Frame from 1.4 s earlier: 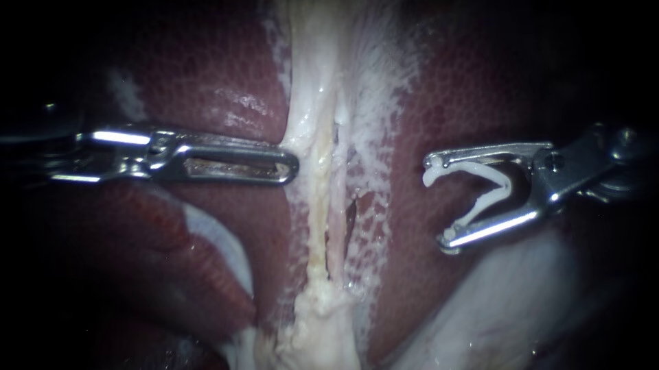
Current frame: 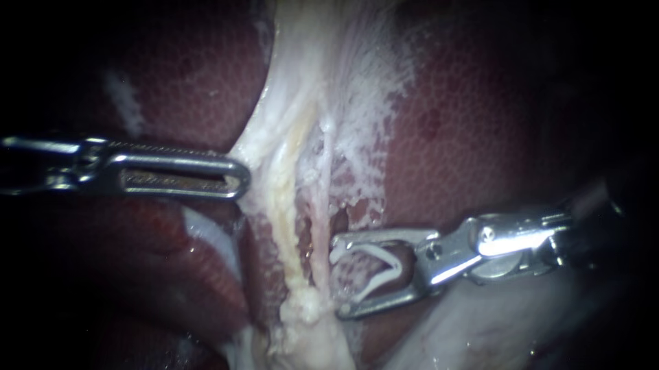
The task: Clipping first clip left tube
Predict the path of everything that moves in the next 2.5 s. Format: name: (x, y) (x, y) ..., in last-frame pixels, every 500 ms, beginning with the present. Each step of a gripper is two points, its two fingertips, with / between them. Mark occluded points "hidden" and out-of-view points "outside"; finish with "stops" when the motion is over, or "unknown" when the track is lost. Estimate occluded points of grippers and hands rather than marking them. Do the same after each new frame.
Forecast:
white surgical clip: (368, 274) (343, 278) (321, 286) (303, 301) (294, 296) (286, 292)
right gripper: (333, 242)/(338, 313) (311, 245)/(311, 317) (294, 253)/(288, 324) (281, 267)/(271, 337) (273, 269)/(260, 324) (265, 271)/(248, 311)

